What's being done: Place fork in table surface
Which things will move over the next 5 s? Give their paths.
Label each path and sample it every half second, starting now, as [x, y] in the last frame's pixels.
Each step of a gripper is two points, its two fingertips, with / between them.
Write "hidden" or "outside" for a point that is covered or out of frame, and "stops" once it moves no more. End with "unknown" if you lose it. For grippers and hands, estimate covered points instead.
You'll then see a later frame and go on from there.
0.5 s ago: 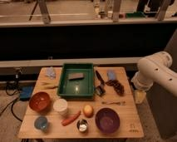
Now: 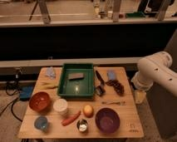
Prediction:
robot's right gripper: [137, 102]/[131, 82] [137, 102]/[131, 82] [137, 102]/[131, 82] [134, 104]/[127, 84] [132, 104]/[122, 84] [130, 105]/[119, 86] [126, 108]/[114, 89] [124, 109]/[110, 91] [119, 109]/[105, 92] [116, 108]/[102, 92] [115, 107]/[101, 92]

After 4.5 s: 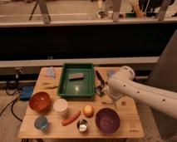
robot's right gripper: [116, 108]/[102, 92] [115, 107]/[101, 92] [114, 106]/[100, 91] [114, 106]/[99, 92] [113, 106]/[99, 93] [113, 107]/[99, 94] [113, 108]/[99, 95] [113, 108]/[99, 96] [114, 109]/[99, 97] [114, 108]/[101, 96] [116, 109]/[103, 96]

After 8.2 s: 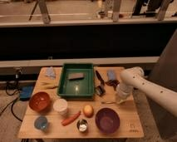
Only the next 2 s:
metal fork: [113, 102] [113, 102] [113, 102] [113, 101] [112, 99]
robot's right gripper: [122, 110]/[111, 95] [118, 111]/[108, 95] [115, 110]/[106, 95] [113, 105]/[108, 96] [112, 100]/[111, 98]

